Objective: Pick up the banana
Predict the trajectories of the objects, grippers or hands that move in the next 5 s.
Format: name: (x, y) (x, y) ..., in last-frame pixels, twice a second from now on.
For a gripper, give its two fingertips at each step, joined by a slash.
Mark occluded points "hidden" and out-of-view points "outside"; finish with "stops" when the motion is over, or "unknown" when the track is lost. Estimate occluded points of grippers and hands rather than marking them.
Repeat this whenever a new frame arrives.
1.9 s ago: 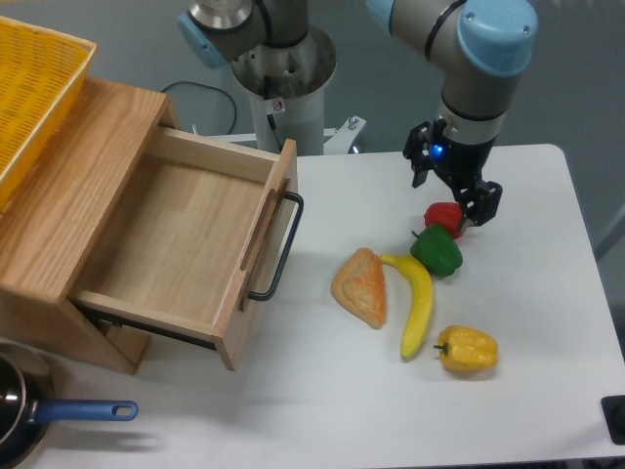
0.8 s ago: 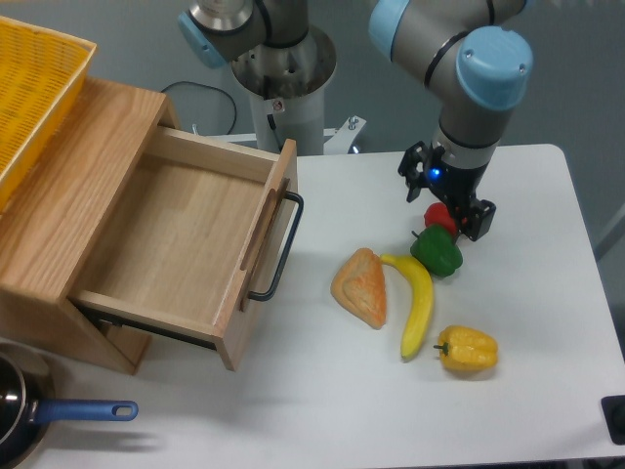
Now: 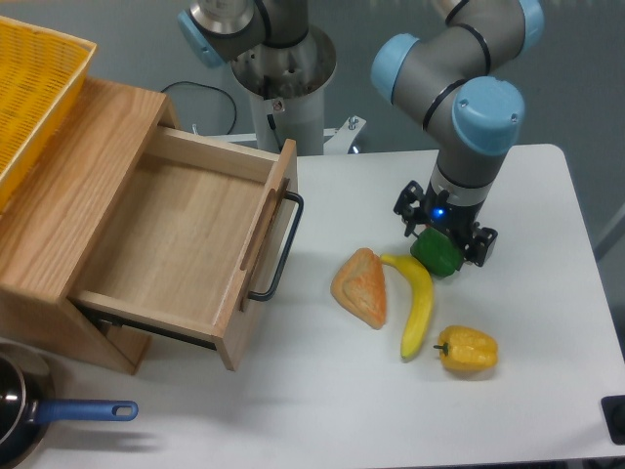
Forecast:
gripper: (457, 265)/(410, 235) (465, 288)/(414, 265) (464, 302)/(414, 279) (456, 311)/(409, 288) (448, 313)/(403, 290) (451, 319)/(405, 295) (452, 320)/(408, 297) (451, 321)/(407, 298) (449, 321)/(405, 298) (447, 321)/(408, 301) (444, 320)/(410, 303)

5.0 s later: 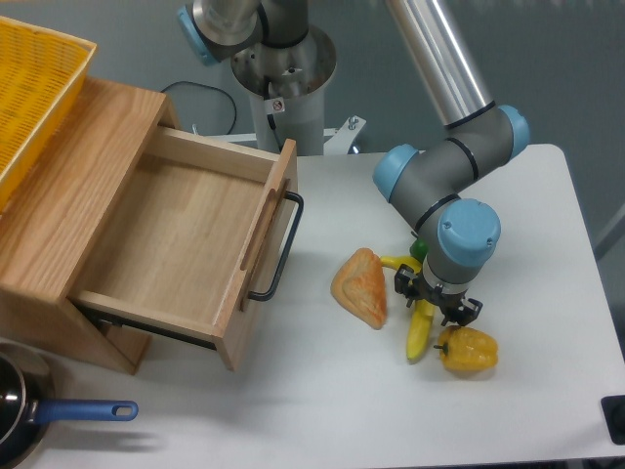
gripper: (444, 320)/(410, 303) (442, 320)/(413, 305) (447, 321)/(419, 307) (452, 324)/(408, 300) (458, 321)/(411, 298) (449, 321)/(403, 297) (445, 322)/(409, 303) (439, 319)/(415, 307) (438, 318)/(420, 308) stops

